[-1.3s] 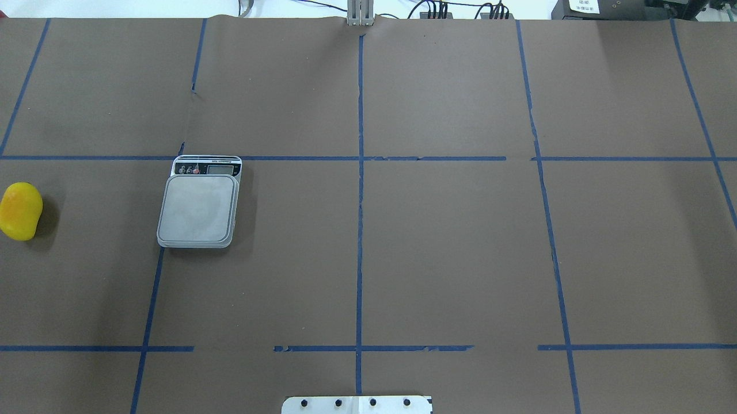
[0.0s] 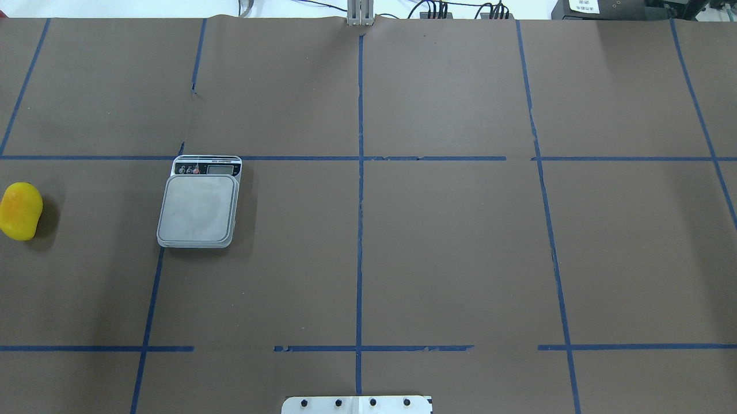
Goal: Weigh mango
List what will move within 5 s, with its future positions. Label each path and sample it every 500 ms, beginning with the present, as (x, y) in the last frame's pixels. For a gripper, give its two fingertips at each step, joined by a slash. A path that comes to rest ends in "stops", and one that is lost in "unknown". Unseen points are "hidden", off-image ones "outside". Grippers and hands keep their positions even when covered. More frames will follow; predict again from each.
yellow mango: (21, 212) (21, 212) (21, 212) (25, 209) (72, 199) (142, 191) (158, 194) (173, 196) (187, 198) stops
black robot gripper: outside outside outside (48, 208)/(10, 205) (91, 196)/(53, 193) (161, 186)/(124, 184) (177, 184)/(140, 183) (194, 182)/(157, 182) (208, 181)/(170, 182) outside outside

